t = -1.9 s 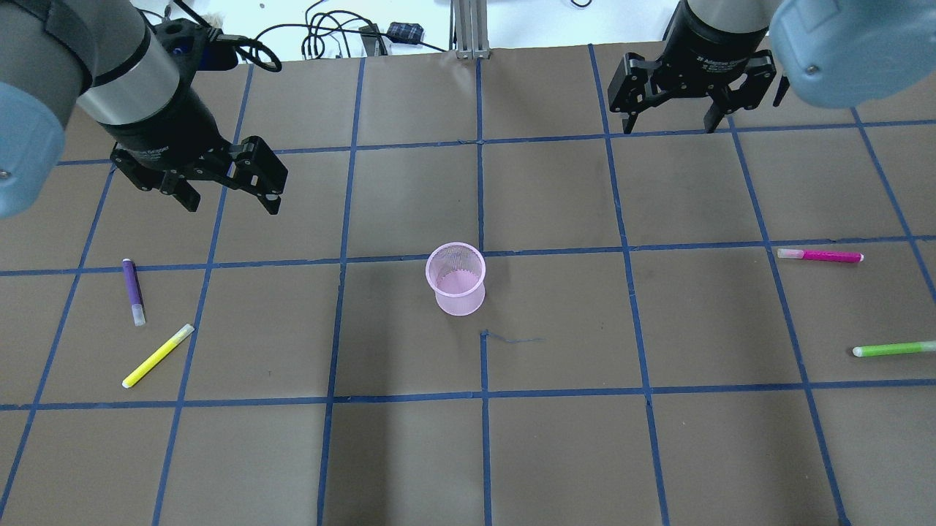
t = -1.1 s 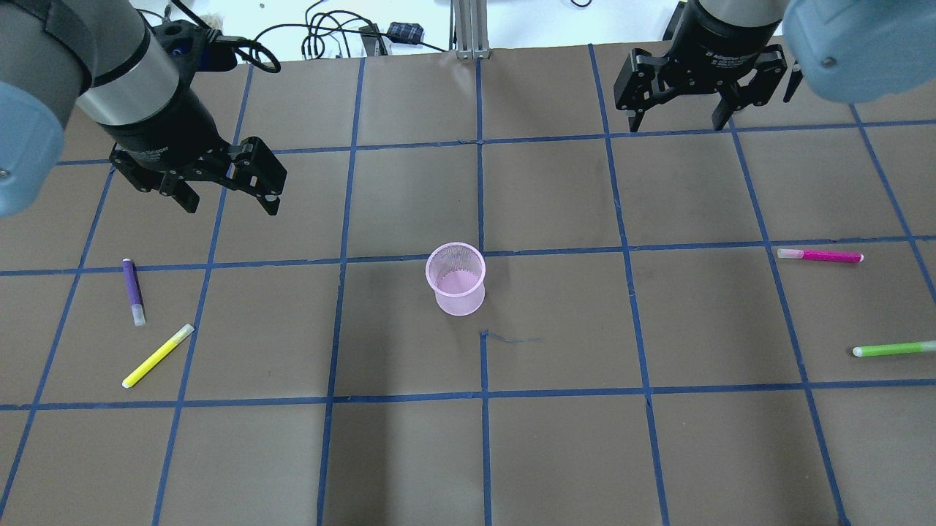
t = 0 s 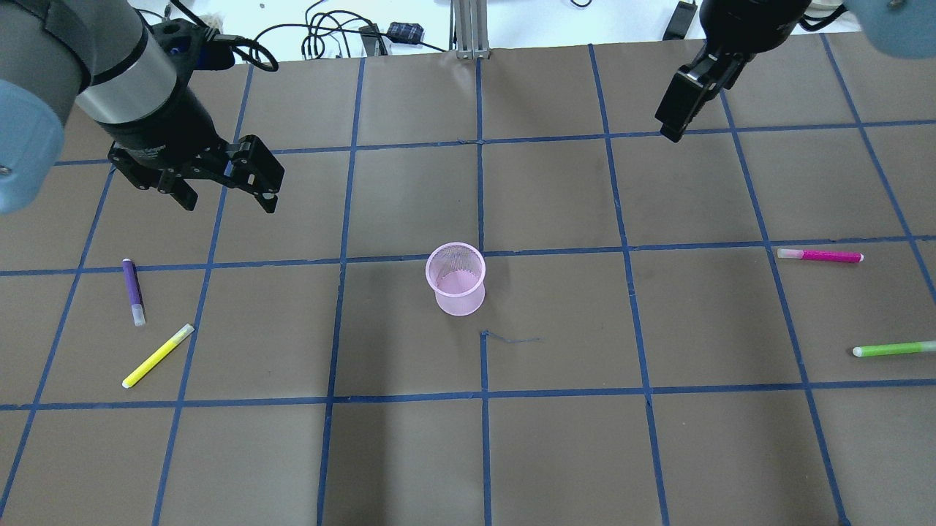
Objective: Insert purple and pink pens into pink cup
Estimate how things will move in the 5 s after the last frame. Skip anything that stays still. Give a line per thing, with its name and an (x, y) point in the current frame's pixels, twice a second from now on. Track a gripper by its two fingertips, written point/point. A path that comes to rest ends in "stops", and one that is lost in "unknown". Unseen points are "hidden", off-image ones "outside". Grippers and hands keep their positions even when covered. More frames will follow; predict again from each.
pink pen: (820, 256) (820, 256) (820, 256) (820, 256) (820, 256) (820, 256) (820, 256) (820, 256) (820, 256) (823, 251) (823, 224)
robot's left gripper: (198, 205)/(271, 207) (184, 204)/(257, 203) (134, 204)/(205, 194) (68, 230)/(132, 210) (42, 254)/(102, 228) (67, 261)/(120, 237) (87, 267)/(137, 245) (101, 273)/(148, 252) (111, 276)/(153, 257) (126, 275)/(147, 265) (124, 280)/(133, 276)
robot's right gripper: (672, 136)/(718, 86) (716, 142)/(733, 79) (838, 145)/(834, 84) (930, 205)/(904, 148) (920, 241)/(895, 189) (874, 260)/(853, 211) (851, 279)/(831, 231) (847, 277)/(829, 234) (841, 268)/(830, 240) (839, 256)/(834, 246) (846, 229)/(841, 218)

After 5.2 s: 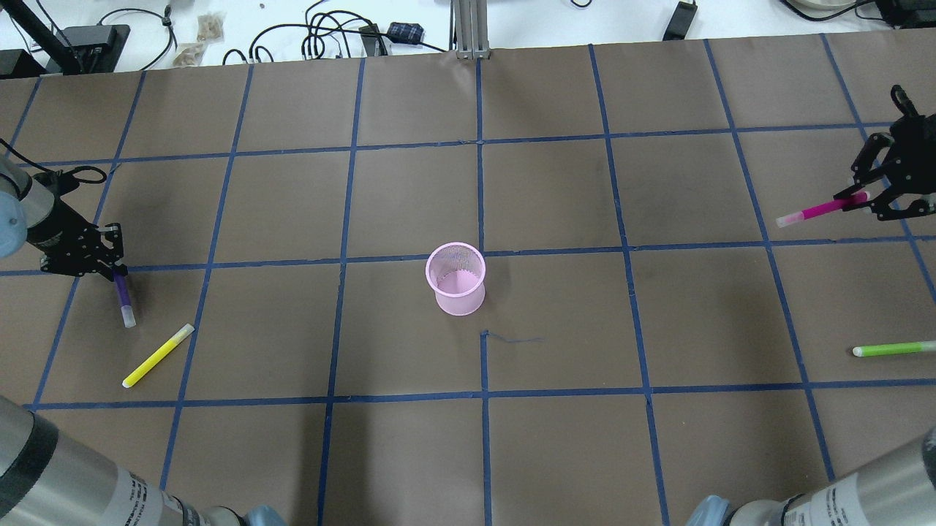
purple pen: (124, 294) (98, 275) (123, 244) (135, 233) (138, 231) (147, 224) (210, 209) (286, 193) (363, 181) (426, 217) (442, 241)
pink pen: (823, 209) (768, 180) (659, 177) (545, 198) (484, 226) hidden hidden hidden (458, 278) stops
robot's left gripper: (116, 277)/(124, 273) (83, 253)/(93, 249) (115, 221)/(125, 218) (126, 208)/(136, 204) (127, 206)/(137, 203) (138, 198)/(148, 195) (159, 182)/(169, 178) (240, 145)/(251, 141) (350, 144)/(361, 142) (423, 182)/(434, 182) (434, 201)/(444, 200)
robot's right gripper: (843, 210)/(837, 199) (798, 177)/(791, 165) (693, 174)/(688, 161) (567, 196)/(566, 183) (500, 235)/(500, 221) (475, 260)/(474, 246) (478, 266)/(476, 209) (560, 197)/(572, 136) (646, 153)/(683, 99) (636, 151)/(709, 132) (615, 164)/(692, 168)

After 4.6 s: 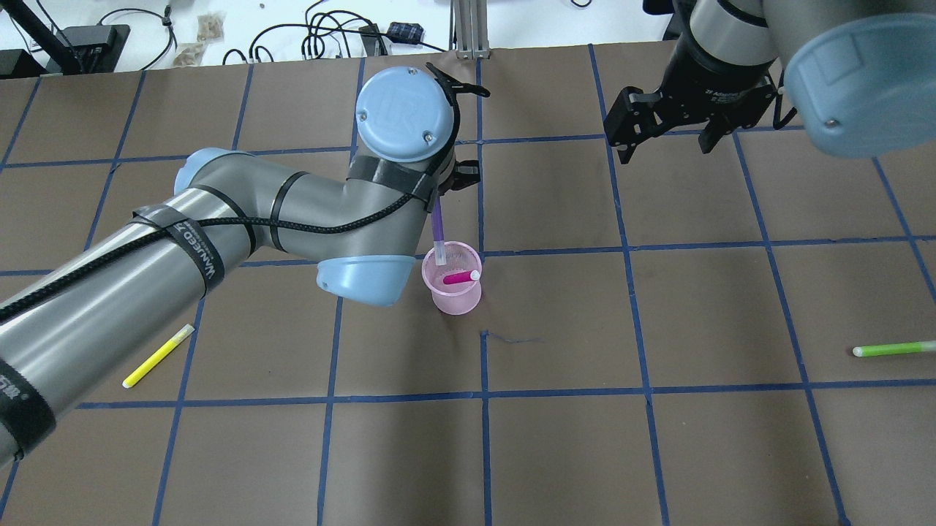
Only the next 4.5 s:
purple pen: (437, 226) (444, 248) (445, 255) (446, 261) (448, 264) stops
robot's left gripper: (428, 190)/(439, 188) (434, 209)/(445, 208) (436, 222)/(446, 221) (437, 225)/(447, 224) (434, 227)/(451, 225) (420, 225)/(467, 220) (402, 195)/(460, 189) (353, 173)/(416, 171) (274, 183)/(339, 181) (210, 204)/(281, 202)
robot's right gripper: (625, 156)/(700, 147) (618, 167)/(697, 171) (625, 171)/(705, 173) (625, 172)/(704, 175) (625, 173)/(704, 175) (624, 172)/(703, 175) (625, 169)/(704, 172) stops

